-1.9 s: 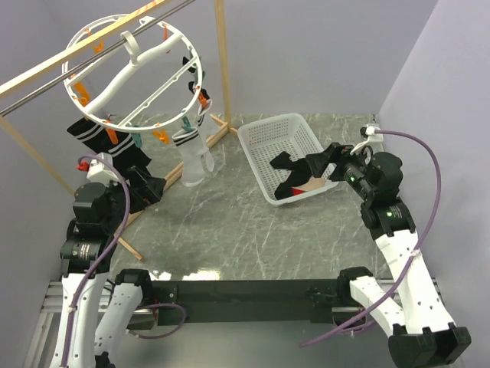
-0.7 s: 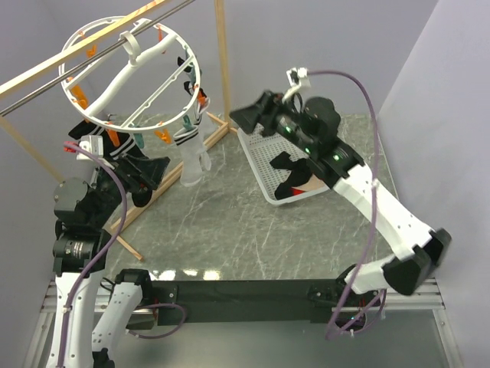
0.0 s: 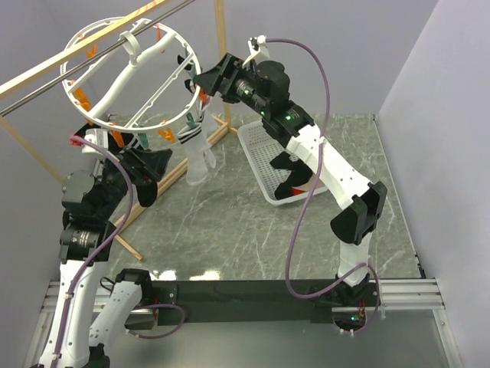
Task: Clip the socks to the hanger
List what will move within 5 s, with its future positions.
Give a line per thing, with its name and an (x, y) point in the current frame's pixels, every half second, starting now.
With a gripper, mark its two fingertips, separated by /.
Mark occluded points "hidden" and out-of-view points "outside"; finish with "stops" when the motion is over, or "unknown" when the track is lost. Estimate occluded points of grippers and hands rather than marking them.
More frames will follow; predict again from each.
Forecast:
orange clothes clip: (167, 134) (165, 134) (161, 136) (153, 134) (154, 136) (157, 139) (157, 139) (156, 139) (157, 139) (159, 141) (161, 142)
robot's left gripper: (150, 150)/(170, 149) (161, 154)/(180, 159) (159, 151)/(178, 153) (142, 146)/(162, 141) (143, 147)/(164, 141) (144, 140)/(165, 136) (145, 138)/(166, 135) (146, 137)/(164, 133) (152, 136)/(165, 133) (155, 135)/(161, 133) (154, 134)/(159, 133)
robot's right gripper: (195, 78)/(211, 83) (187, 81)/(202, 85) (180, 89)/(194, 91) (180, 91)/(195, 93) (184, 81)/(193, 83) (184, 82)/(192, 84) (184, 82)/(192, 84) (184, 83)/(192, 85) (185, 82)/(192, 84) (185, 82)/(192, 84) (182, 81)/(200, 85)

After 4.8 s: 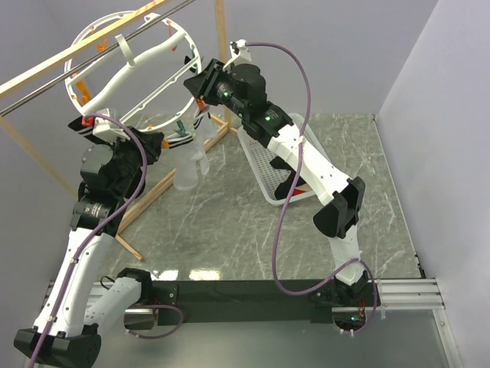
plain black sock: (292, 163) (292, 163) (292, 163) (292, 163) (292, 163) (292, 163) (292, 163) (290, 151) (282, 155) (271, 171) (267, 176)
round white clip hanger: (133, 71) (134, 72) (136, 72) (137, 72) (138, 74) (138, 74) (138, 74) (138, 75) (138, 79) stops
robot's right gripper: (185, 82)/(193, 84) (230, 83)/(252, 88) (280, 127)/(300, 133) (282, 148)/(294, 153) (283, 147)/(293, 150) (285, 152)/(293, 155) (289, 155)/(289, 155) (292, 127)/(292, 127) (294, 131)/(294, 131) (270, 148)/(270, 148) (250, 168)/(252, 167)

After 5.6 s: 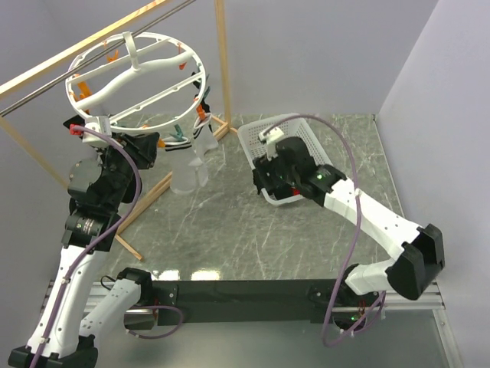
plain black sock: (264, 181) (264, 182) (265, 181) (264, 181) (268, 183) (268, 184) (267, 184) (271, 187) (273, 188) (272, 188) (271, 178)
robot's right gripper: (261, 176)/(278, 166) (253, 179)/(265, 173) (258, 178)/(263, 177) (262, 176)/(262, 176) (268, 178)/(268, 178) (265, 180)/(265, 180) (258, 183)/(269, 180) (257, 180)/(269, 176) (272, 169)/(284, 170) (266, 190)/(277, 189) (270, 184)/(270, 184)

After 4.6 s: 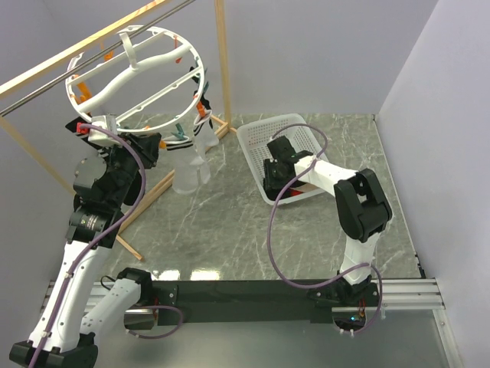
plain black sock: (272, 188) (270, 171) (266, 148) (260, 165) (255, 185) (243, 199) (243, 199) (243, 200) (241, 200) (240, 201) (235, 203)
robot's right gripper: (268, 189)/(275, 189) (271, 171)/(271, 171) (265, 145)/(265, 145) (261, 166)/(261, 166) (256, 179)/(261, 181) (258, 178)/(265, 180) (236, 185)/(245, 182) (235, 205)/(244, 200) (234, 213)/(242, 207) (234, 211)/(239, 208) (234, 210)/(234, 210)

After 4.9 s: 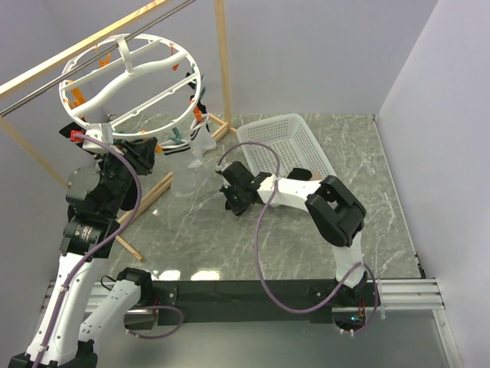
plain black sock: (237, 203) (228, 200) (220, 197) (188, 170) (200, 169) (200, 164) (198, 163) (196, 162) stops
round white clip hanger: (130, 86) (135, 83) (145, 75) stops
orange clothes clip: (155, 146) (159, 144) (171, 137) (177, 133) (179, 131) stops
robot's left gripper: (148, 138)/(154, 138) (150, 136)/(156, 135) (166, 129)/(171, 128) (170, 125)/(175, 122) (171, 124)/(176, 121) (170, 125)/(175, 122) (170, 123)/(176, 120) (170, 124)/(175, 121) (170, 124)/(175, 121) (171, 124)/(177, 121) (170, 119)/(175, 116)
robot's right gripper: (234, 209)/(234, 209) (225, 197)/(225, 197) (211, 188)/(211, 188) (188, 150)/(188, 150) (192, 151)/(192, 151) (192, 145)/(192, 145) (189, 142)/(189, 142) (186, 142)/(186, 142) (184, 139)/(184, 139) (183, 137)/(183, 137) (184, 146)/(184, 146)

